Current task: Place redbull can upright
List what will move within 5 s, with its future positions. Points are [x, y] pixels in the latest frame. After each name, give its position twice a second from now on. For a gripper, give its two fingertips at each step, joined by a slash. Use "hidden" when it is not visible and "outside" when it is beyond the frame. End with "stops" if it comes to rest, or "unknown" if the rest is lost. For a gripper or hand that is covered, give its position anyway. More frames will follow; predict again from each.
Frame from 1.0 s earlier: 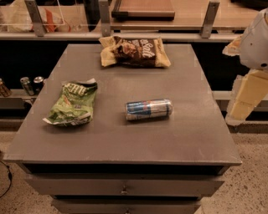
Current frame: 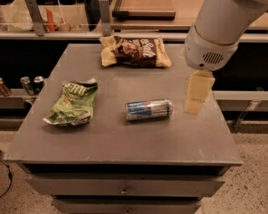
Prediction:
blue and silver Red Bull can: [149, 110] [149, 110] [149, 110] [149, 110] [149, 110] [149, 110] [149, 108] [149, 106] [149, 104] [151, 89] [153, 74]
white gripper with yellow fingers: [190, 118]/[183, 53] [172, 119]/[167, 59] [154, 121]/[152, 65] [150, 125]/[147, 73] [146, 129]/[143, 83] [146, 130]/[143, 87] [145, 127]/[143, 92] [144, 122]/[143, 96] [143, 117]/[144, 100] [144, 100]/[143, 83] [144, 83]/[142, 66]

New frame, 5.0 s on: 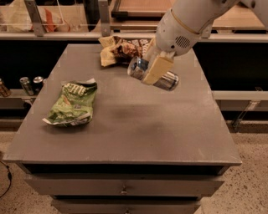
blue and silver Red Bull can: [153, 74] [149, 70] [141, 70] [134, 77] [133, 82] [134, 86] [136, 90] [137, 92] [138, 94] [138, 94] [140, 94]
white gripper with yellow fingers: [144, 83]/[142, 66] [141, 77]/[139, 62] [133, 75]/[133, 61] [127, 81]/[129, 66] [126, 85]/[129, 71] [127, 89]/[130, 75] [129, 93]/[131, 79] [130, 96]/[132, 81] [131, 97]/[134, 82] [131, 97]/[134, 82] [136, 107]/[139, 75]

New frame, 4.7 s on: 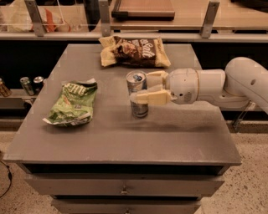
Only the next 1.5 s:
white gripper with yellow fingers: [131, 97]/[134, 82] [139, 112]/[141, 71] [144, 117]/[146, 67] [148, 116]/[148, 66]

